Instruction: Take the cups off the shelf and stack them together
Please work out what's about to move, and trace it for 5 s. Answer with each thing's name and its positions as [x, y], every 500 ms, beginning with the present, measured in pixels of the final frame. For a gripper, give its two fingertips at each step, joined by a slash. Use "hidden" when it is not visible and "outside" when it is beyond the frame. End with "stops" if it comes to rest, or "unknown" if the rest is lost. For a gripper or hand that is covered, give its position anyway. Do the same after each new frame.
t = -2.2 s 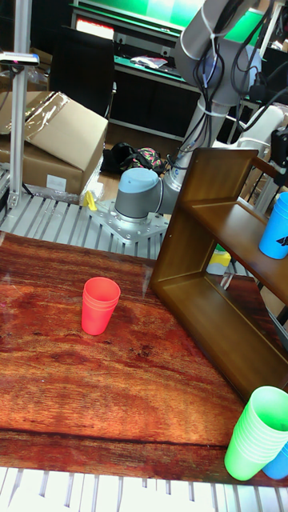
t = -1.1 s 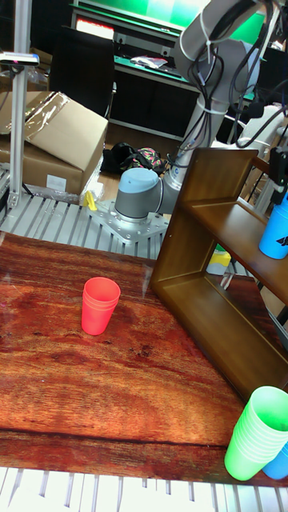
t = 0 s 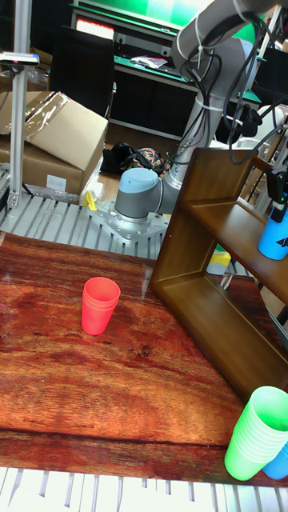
blue plastic cup with black logo: [280, 227] [276, 222] [271, 215] [266, 208] [240, 218] [215, 228] [195, 228] [177, 226] [162, 224] [141, 242] [120, 260]
black two-finger gripper: [276, 220]/[280, 219] [273, 214]/[277, 213] [269, 205]/[273, 204] [265, 197]/[269, 196] [244, 208]/[247, 206] [223, 218]/[225, 216] [202, 220]/[204, 218] [182, 220]/[184, 217] [166, 219]/[168, 217] [145, 237]/[147, 235] [124, 255]/[126, 252]

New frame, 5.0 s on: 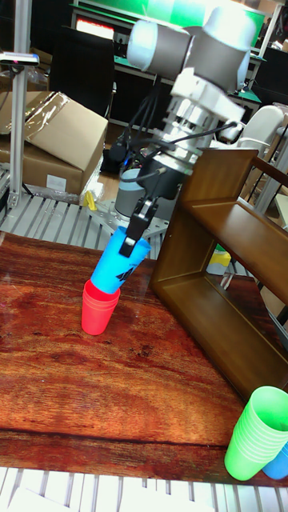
blue plastic cup with black logo: [120, 260] [117, 264] [118, 260] [120, 253] [122, 247] [120, 253] [117, 261] [114, 268] [110, 277] [105, 284] [103, 288]
black two-finger gripper: [124, 255]/[126, 252] [121, 259]/[123, 256] [120, 255]/[123, 252] [121, 249]/[124, 246] [121, 243]/[124, 241] [118, 249]/[121, 246] [114, 257]/[117, 255] [110, 264]/[113, 262] [104, 274]/[107, 272] [100, 278]/[104, 276] [103, 272]/[107, 270]

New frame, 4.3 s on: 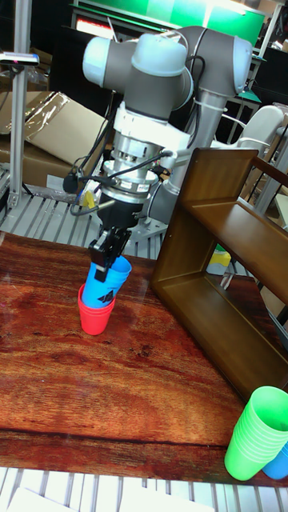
blue plastic cup with black logo: [106, 283] [104, 287] [102, 291] [99, 295] stops
black two-finger gripper: [99, 280]/[103, 278] [102, 274]/[106, 272] [104, 269]/[109, 266] [107, 263]/[112, 261] [142, 242]/[147, 241] [170, 225]/[174, 226] [170, 228]/[175, 229] [175, 229]/[180, 230] [195, 226]/[202, 227] [214, 224]/[221, 225] [224, 226]/[230, 227]

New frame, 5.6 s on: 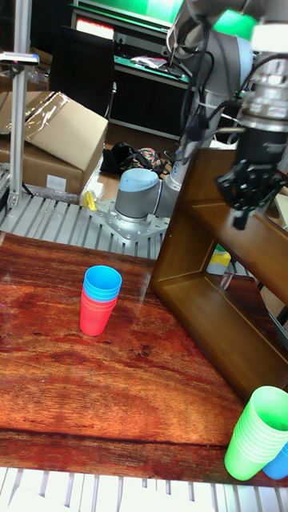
black two-finger gripper: [236, 228]/[241, 229] [282, 213]/[286, 215] [282, 214]/[286, 216] [283, 216]/[286, 217] outside outside outside outside [267, 211]/[274, 212] outside outside

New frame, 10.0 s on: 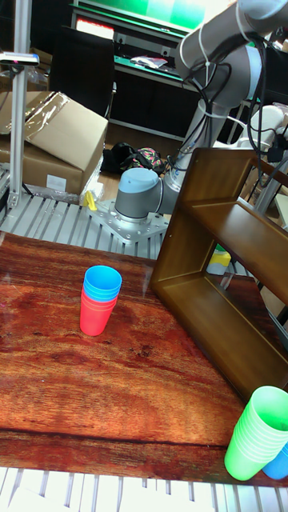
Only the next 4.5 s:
green plastic cup with black logo: hidden hidden [285, 220] [259, 223] [227, 227] [195, 232] [183, 231] [171, 231] [147, 234] [130, 235]
black two-finger gripper: outside outside [286, 204]/[286, 202] [261, 209]/[263, 208] [229, 216]/[232, 214] [198, 223]/[202, 220] [184, 223]/[187, 220] [169, 222]/[173, 220] [144, 224]/[147, 222] [127, 226]/[130, 224]

